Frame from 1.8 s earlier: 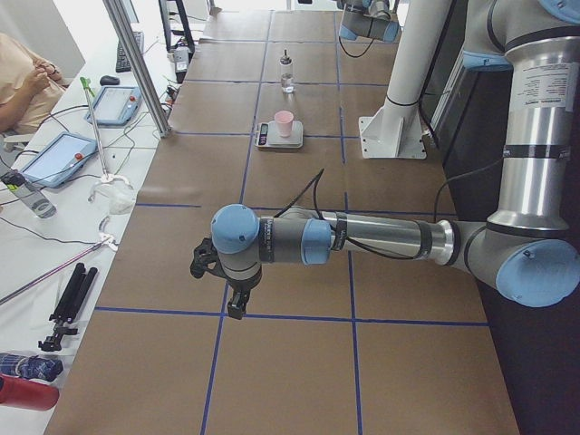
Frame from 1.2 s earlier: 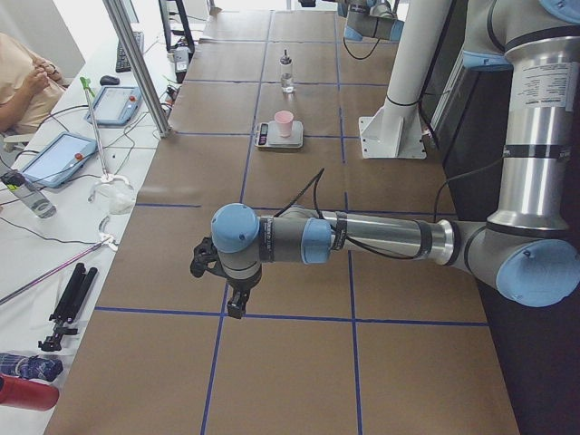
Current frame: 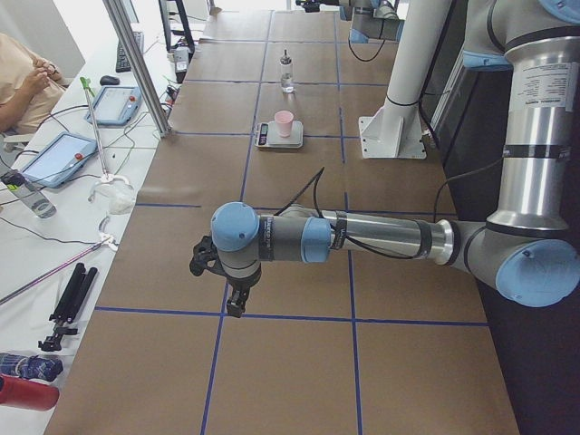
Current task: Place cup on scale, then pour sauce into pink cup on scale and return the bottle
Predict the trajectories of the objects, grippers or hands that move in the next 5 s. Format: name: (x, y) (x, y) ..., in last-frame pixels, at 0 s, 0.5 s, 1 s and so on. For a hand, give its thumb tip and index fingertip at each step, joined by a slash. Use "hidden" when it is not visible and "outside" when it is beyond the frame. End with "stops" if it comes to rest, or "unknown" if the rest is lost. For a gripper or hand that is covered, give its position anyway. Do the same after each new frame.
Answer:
hand on the left: (42, 69)/(47, 73) (42, 69)/(47, 74) (43, 70)/(48, 74) (52, 68)/(58, 74) (62, 67)/(69, 73) (57, 72)/(64, 77) (52, 77)/(58, 81) outside outside outside outside
hand on the right: (40, 63)/(48, 71) (41, 61)/(49, 69) (43, 60)/(50, 68) (51, 59)/(58, 66) (58, 59)/(65, 64) (49, 62)/(58, 69) (38, 66)/(49, 73) outside outside outside outside

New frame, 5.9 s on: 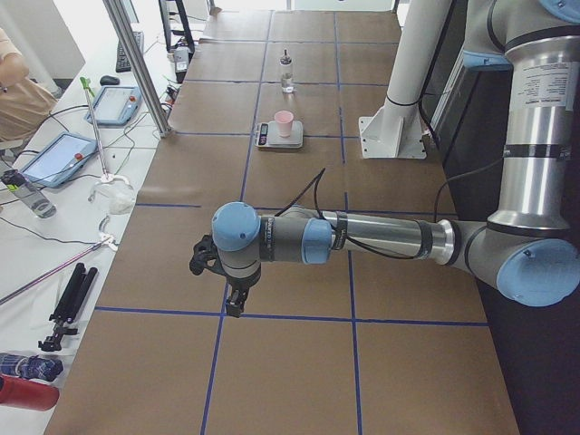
hand on the left: outside outside outside outside outside (11, 116)/(14, 127) (15, 86)/(20, 95) (31, 73)/(37, 79) (59, 87)/(64, 91) (63, 89)/(68, 92) (63, 89)/(68, 92)

